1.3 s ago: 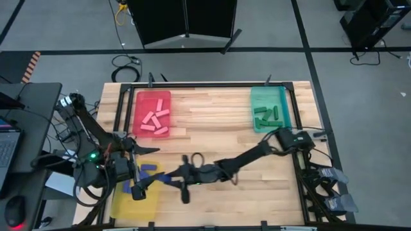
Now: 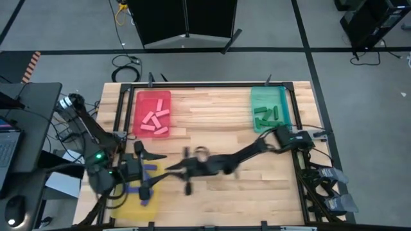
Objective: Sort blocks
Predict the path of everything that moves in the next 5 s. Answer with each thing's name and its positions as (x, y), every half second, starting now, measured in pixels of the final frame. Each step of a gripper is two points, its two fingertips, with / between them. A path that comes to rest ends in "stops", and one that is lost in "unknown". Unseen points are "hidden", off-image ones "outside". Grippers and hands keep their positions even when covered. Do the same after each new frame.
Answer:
robot's left gripper: (166, 156)/(169, 174) (185, 145)/(185, 146) (166, 135)/(166, 135) (158, 134)/(158, 134) (157, 137)/(157, 137) (158, 142)/(157, 143) stops
robot's right gripper: (163, 174)/(163, 170) (224, 149)/(224, 149) (245, 147)/(245, 147) (253, 147)/(253, 147) (260, 142)/(260, 142) (260, 140)/(260, 139) stops

